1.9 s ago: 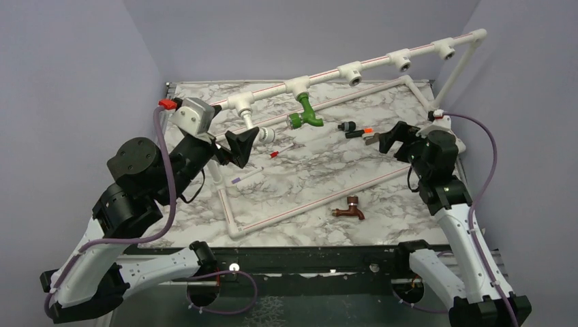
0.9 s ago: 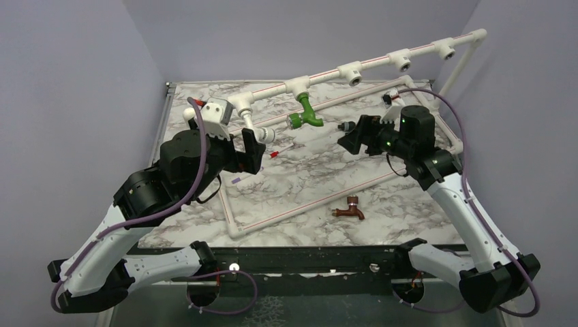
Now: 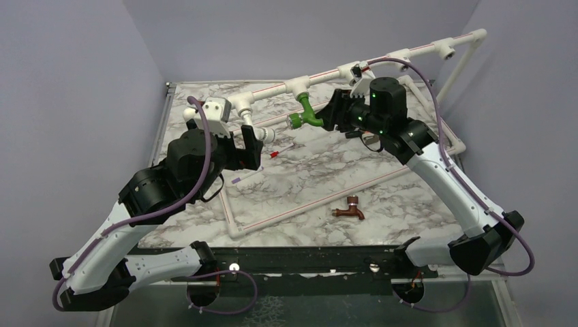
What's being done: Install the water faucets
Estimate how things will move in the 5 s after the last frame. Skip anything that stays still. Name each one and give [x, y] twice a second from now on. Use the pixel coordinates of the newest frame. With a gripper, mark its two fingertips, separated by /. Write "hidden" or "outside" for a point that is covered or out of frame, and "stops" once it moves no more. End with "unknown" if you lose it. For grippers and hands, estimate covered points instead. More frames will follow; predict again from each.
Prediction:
white pipe frame: [332, 132] [325, 134] [306, 136] [294, 137] stops
green faucet: [305, 114] [295, 116] [266, 117] [248, 117] stops
white faucet: [257, 131] [247, 132] hidden hidden hidden hidden hidden hidden hidden hidden [197, 132]
robot's left gripper: [227, 137]/[261, 142] [221, 133]/[256, 138] [212, 123]/[248, 128] [231, 112]/[266, 115] [232, 102]/[257, 93] [228, 104]/[246, 95] [232, 105]/[245, 104] [230, 101]/[240, 101] [236, 105]/[255, 108] [242, 117]/[267, 126] [259, 144]/[284, 155]
robot's right gripper: [313, 118]/[324, 117] [298, 120]/[307, 119] [265, 126]/[274, 124] [251, 122]/[263, 121] [282, 151]/[300, 147] [325, 187]/[344, 188] [338, 197]/[358, 200] [347, 204]/[367, 209] [345, 200]/[361, 205] [348, 202]/[357, 205] [345, 198]/[355, 199]

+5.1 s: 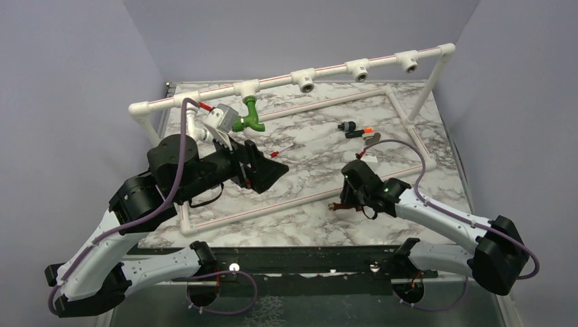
brown faucet: [346, 202] [327, 192] [303, 185] [290, 183] [287, 183] [286, 184] [286, 184] [282, 183] [280, 186] [283, 192] [285, 195]
robot's left gripper: [266, 154]/[289, 166] [273, 187]/[296, 193] [269, 191]/[293, 193] [269, 191]/[287, 191] [273, 192]/[284, 192] [279, 193]/[281, 193] [277, 192]/[280, 192] [270, 192]/[273, 193] [266, 197]/[268, 199] [270, 202]/[271, 204] [272, 203]/[272, 206]
robot's right gripper: [343, 195]/[353, 196] [323, 183]/[333, 183] [296, 177]/[305, 177] [282, 179]/[291, 179] [281, 179]/[290, 179] [282, 177]/[291, 177] [286, 177]/[298, 178] [296, 185]/[308, 181] [297, 201]/[302, 189] [291, 209]/[292, 195] [290, 207]/[289, 199]

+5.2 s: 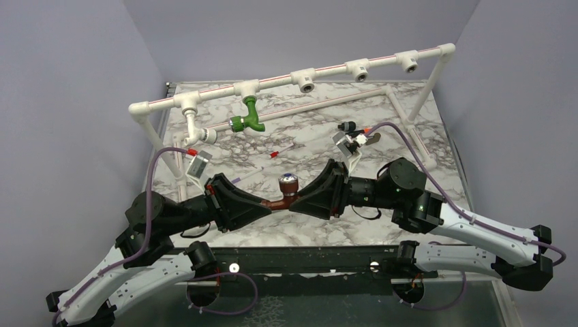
brown faucet: [285, 196] [288, 196] [310, 163] [331, 129] [358, 112] [387, 108] [406, 108] [411, 99] [415, 96] [420, 97] [421, 93]
robot's left gripper: [272, 203]/[272, 206] [273, 202]/[273, 206] [271, 181]/[280, 196] [279, 155]/[299, 170] [285, 123]/[311, 140] [265, 93]/[300, 105] [231, 78]/[265, 80] stops
robot's right gripper: [290, 206]/[290, 201] [292, 203]/[292, 200] [304, 184]/[306, 181] [325, 142]/[329, 139] [359, 114]/[364, 113] [382, 116]/[386, 115] [399, 117]/[404, 117] [413, 111]/[419, 111] [421, 98]/[426, 98] [417, 105]/[422, 105] [419, 99]/[423, 99]

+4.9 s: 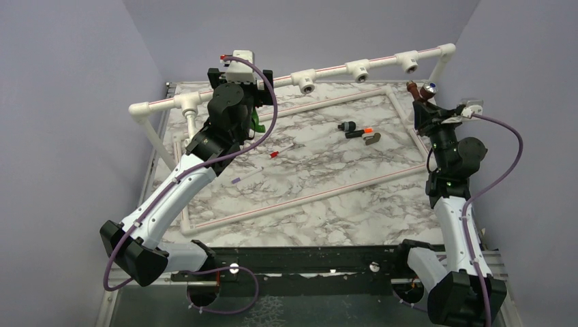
brown faucet: [421, 94] [422, 90] [423, 83] stops
robot's right gripper: [419, 101]/[424, 100] [421, 96]/[425, 96] [422, 90]/[426, 90] [421, 88]/[426, 87] stops

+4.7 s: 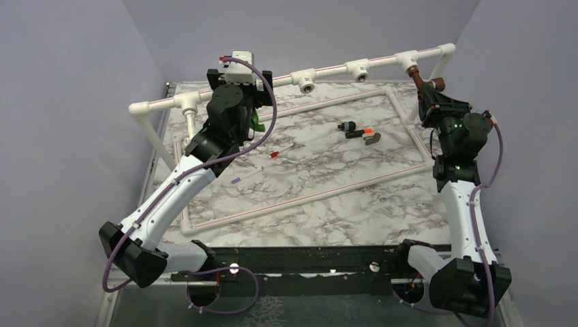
robot's left gripper: [231, 78]/[264, 79] [230, 78]/[264, 79] [230, 78]/[264, 79] [231, 78]/[265, 80] [236, 82]/[270, 84] [236, 85]/[270, 88] [237, 92]/[271, 95] stops
robot's right gripper: [424, 86]/[422, 90] [426, 84]/[420, 94] [430, 82]/[423, 99] [433, 92]/[438, 108] [428, 90]/[455, 90] [416, 101]/[443, 82] [418, 103]/[438, 83] [422, 90]/[436, 73] [426, 84]/[433, 76] [420, 87]/[429, 79] [415, 88]/[427, 83]

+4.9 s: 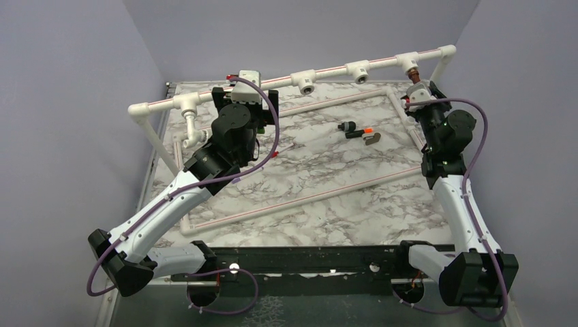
brown faucet: [421, 89] [418, 90] [413, 92] [402, 95] [383, 95] [374, 98] stops
white pipe frame: [294, 138] [292, 139] [288, 140] [279, 142] [264, 141] [257, 141] stops
green faucet: [247, 118] [245, 119] [241, 120] [233, 122] hidden [200, 123] stops
white faucet: [196, 133] [194, 133] [189, 134] [176, 136] [157, 137] [149, 138] stops
robot's left gripper: [235, 94]/[270, 96] [234, 94]/[268, 96] [230, 95]/[265, 97] [219, 95]/[254, 97] [212, 94]/[248, 94] [223, 91]/[259, 96] [240, 75]/[276, 88] [247, 89]/[279, 108] [244, 89]/[277, 108] stops
robot's right gripper: [417, 88]/[428, 82] [411, 88]/[424, 85] [407, 88]/[420, 87] [393, 90]/[404, 92] [376, 90]/[387, 94] [371, 91]/[376, 98] [375, 94]/[373, 103] [376, 93]/[374, 101] [375, 93]/[377, 105] [376, 102]/[376, 107] [377, 99]/[374, 104]

